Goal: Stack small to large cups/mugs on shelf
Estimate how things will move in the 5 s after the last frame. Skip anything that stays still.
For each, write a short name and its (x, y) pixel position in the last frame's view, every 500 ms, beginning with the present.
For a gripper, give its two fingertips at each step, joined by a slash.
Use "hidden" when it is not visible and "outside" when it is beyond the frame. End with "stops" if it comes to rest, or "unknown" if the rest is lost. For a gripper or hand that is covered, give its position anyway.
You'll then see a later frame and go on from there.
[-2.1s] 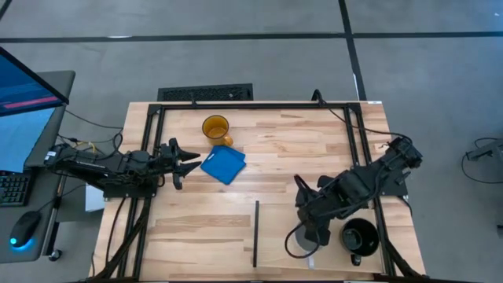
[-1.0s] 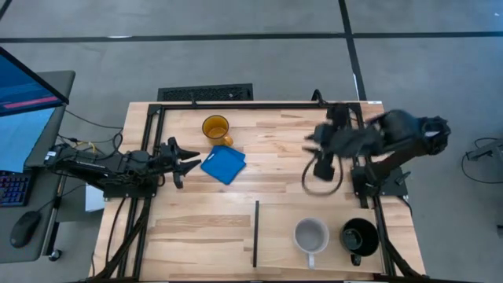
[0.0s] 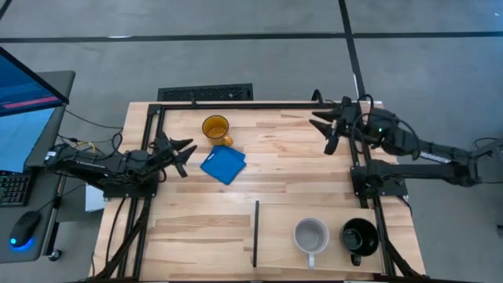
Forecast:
robot's left gripper: (194, 141)/(198, 146) (191, 135)/(195, 140) (204, 138)/(206, 144) (207, 127)/(211, 132) (209, 118)/(213, 122) (206, 113)/(211, 116) (206, 113)/(211, 116) (205, 113)/(211, 117) (204, 112)/(212, 117) (205, 118)/(211, 122) (207, 118)/(211, 121)
robot's right gripper: (309, 119)/(312, 112) (316, 124)/(319, 118) stops

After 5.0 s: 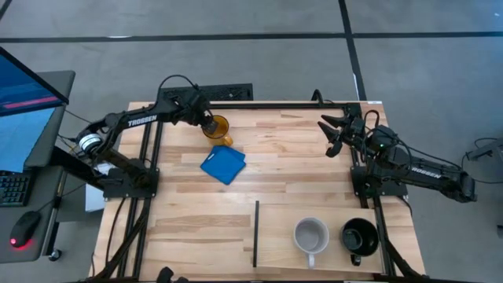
robot's left gripper: (207, 118)/(211, 121) (206, 119)/(210, 122) (206, 120)/(209, 123) (207, 120)/(208, 121) (208, 122)/(209, 122) (206, 120)/(209, 123) (206, 124)/(209, 126) (211, 124)/(214, 126) (212, 125)/(212, 126) stops

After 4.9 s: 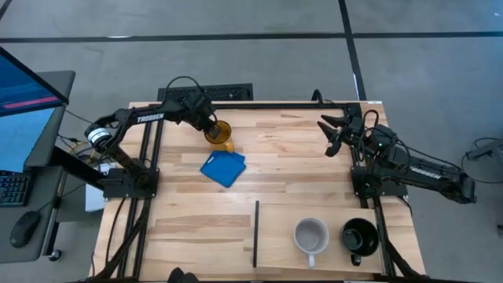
amber glass mug: (219, 135) (223, 124) (235, 147) (247, 170) (259, 188) (266, 201) (269, 215) (272, 223) (275, 225) (278, 227) (279, 229)
robot's left gripper: (214, 128)/(214, 128) (220, 114)/(220, 115) (233, 126)/(233, 126) (244, 157)/(244, 157) (259, 172)/(259, 172) (266, 181)/(266, 181) (271, 196)/(271, 196) (273, 208)/(273, 208) (276, 210)/(277, 210) (279, 212)/(279, 212) (281, 213)/(281, 213)
robot's right gripper: (318, 122)/(321, 116) (318, 122)/(321, 116) (317, 123)/(320, 117) (316, 125)/(319, 119) (314, 129)/(317, 123) stops

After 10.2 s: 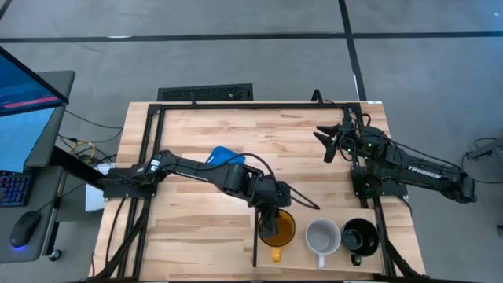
robot's left gripper: (280, 215)/(280, 216) (280, 215)/(280, 216) (280, 215)/(280, 217) (282, 215)/(282, 217) (282, 214)/(282, 216) (282, 215)/(282, 217) (282, 214)/(282, 218) (284, 215)/(284, 218) (288, 211)/(288, 215) stops

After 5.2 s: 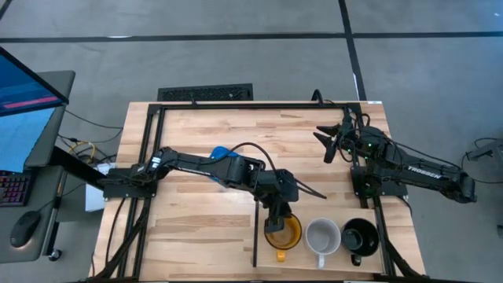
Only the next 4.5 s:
robot's left gripper: (291, 213)/(291, 217) (291, 213)/(291, 217) (291, 210)/(291, 215) (295, 204)/(294, 215) (284, 172)/(284, 185) (245, 143)/(247, 157) (212, 132)/(216, 143) (195, 135)/(198, 145) (193, 127)/(197, 135) (189, 125)/(194, 132)
robot's right gripper: (313, 133)/(316, 127) (313, 133)/(316, 127) (313, 133)/(316, 127) (313, 133)/(316, 127) (313, 132)/(316, 127) (314, 131)/(317, 125) (314, 129)/(317, 123) (314, 129)/(317, 123) (318, 125)/(321, 118) (324, 128)/(326, 122)

